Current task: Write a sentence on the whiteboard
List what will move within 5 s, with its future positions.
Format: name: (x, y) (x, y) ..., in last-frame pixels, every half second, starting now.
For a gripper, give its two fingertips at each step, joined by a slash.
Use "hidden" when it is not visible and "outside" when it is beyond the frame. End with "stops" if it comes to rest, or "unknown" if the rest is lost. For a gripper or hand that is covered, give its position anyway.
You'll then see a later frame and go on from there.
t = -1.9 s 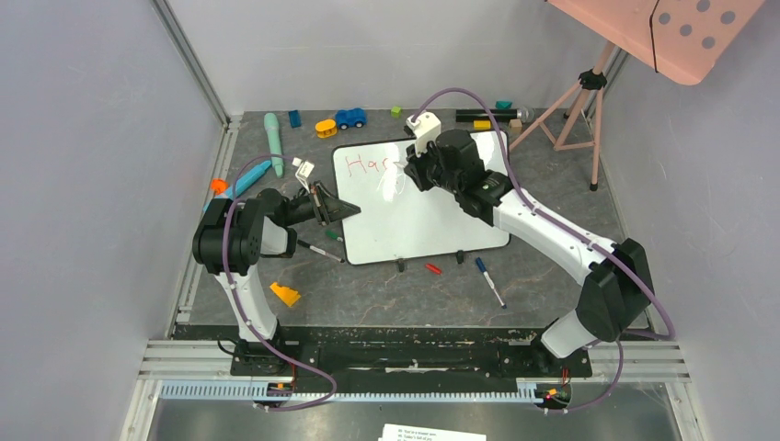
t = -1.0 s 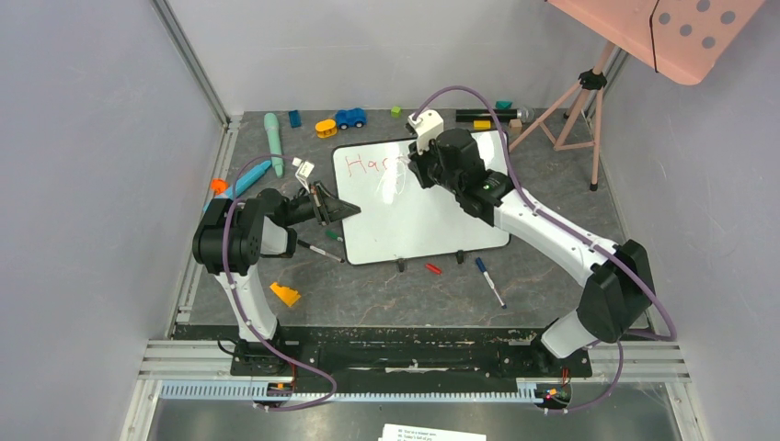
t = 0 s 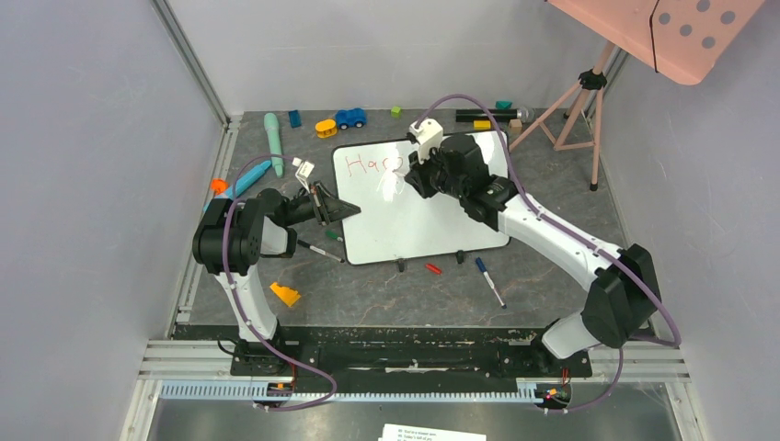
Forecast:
red whiteboard marker: (414, 182) (426, 168) (426, 164) (424, 162) (423, 161) (423, 161) (424, 161) stops
robot's right gripper: (409, 175)/(410, 174) (422, 161)/(424, 160) (422, 156)/(424, 155) (421, 153)/(423, 152) (421, 153)/(423, 152) (421, 153)/(423, 152) (420, 154)/(422, 153) (420, 154)/(422, 153) (424, 160)/(425, 159) stops

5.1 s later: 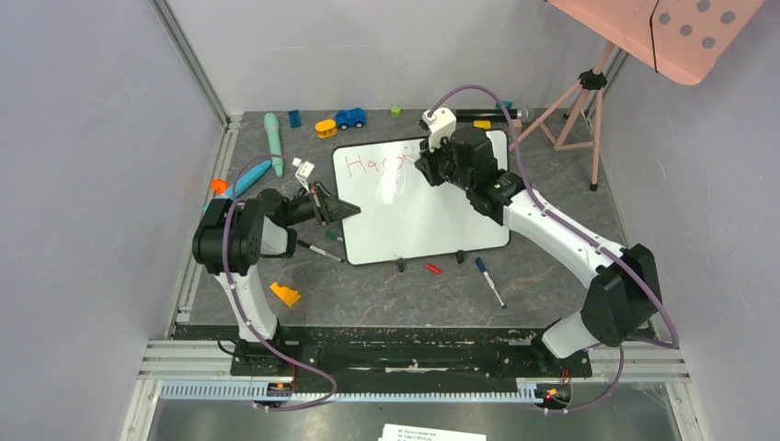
red whiteboard marker: (423, 167) (425, 174) (427, 177) (429, 171) (430, 168) (432, 174) (432, 175) (431, 170) (432, 169) (435, 172) (437, 175)
robot's right gripper: (420, 161)/(421, 160) (422, 169)/(424, 168) (423, 171)/(425, 170) (429, 160)/(430, 159) (427, 162)/(429, 161) (427, 164)/(429, 163) (429, 171)/(431, 170) (427, 163)/(428, 162) (429, 160)/(431, 159) (433, 169)/(434, 168) (434, 170)/(436, 169)

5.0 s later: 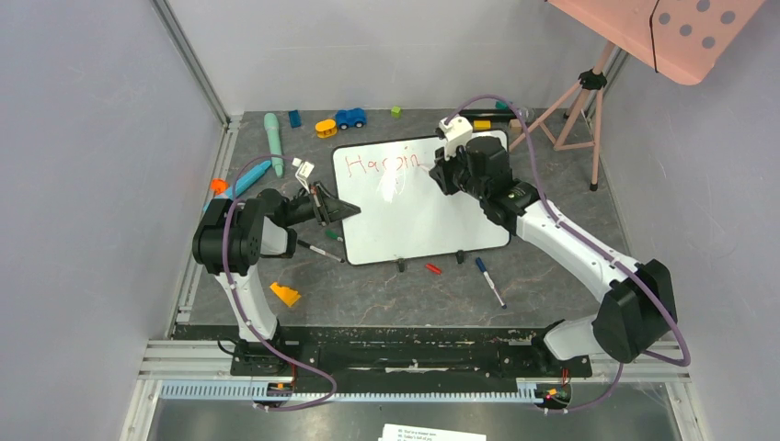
robot's right gripper: (433, 170)/(435, 169) (436, 163)/(438, 162) (434, 164)/(436, 164) (437, 163)/(439, 162) (439, 159)/(441, 158) (438, 159)/(440, 158) (437, 159)/(439, 158) (434, 161)/(435, 160) (439, 169)/(441, 168) (442, 167)/(444, 166) (445, 159)/(446, 158)

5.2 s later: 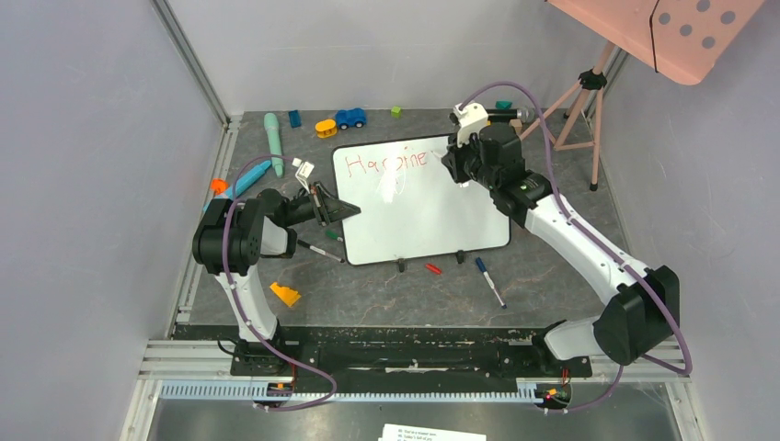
robot's right gripper: (447, 157)/(448, 156) (448, 158)/(450, 157) (444, 159)/(446, 158) (447, 165)/(449, 164) (447, 173)/(449, 172) (444, 173)/(446, 172) (457, 161)/(458, 160) (459, 156)/(461, 156) (455, 153)/(457, 152) (454, 159)/(455, 158) (461, 163)/(463, 162)

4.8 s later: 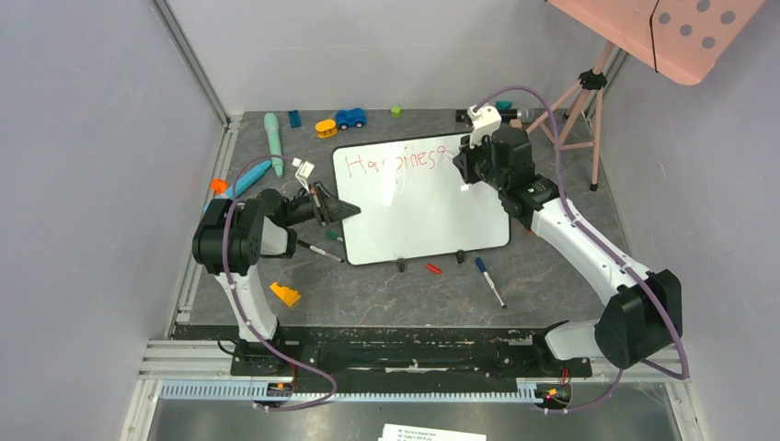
red whiteboard marker: (461, 164) (462, 173) (461, 174) (481, 188) (485, 195) (484, 198) (473, 199) (433, 211) (417, 213) (413, 208) (409, 206)
robot's right gripper: (458, 158)/(460, 157) (459, 167)/(461, 166) (456, 168)/(458, 167) (479, 182)/(481, 181) (486, 190)/(488, 189) (483, 192)/(485, 191) (476, 194)/(478, 194) (421, 207)/(423, 206) (405, 207)/(407, 206) (407, 200)/(408, 199) (404, 200)/(406, 199)

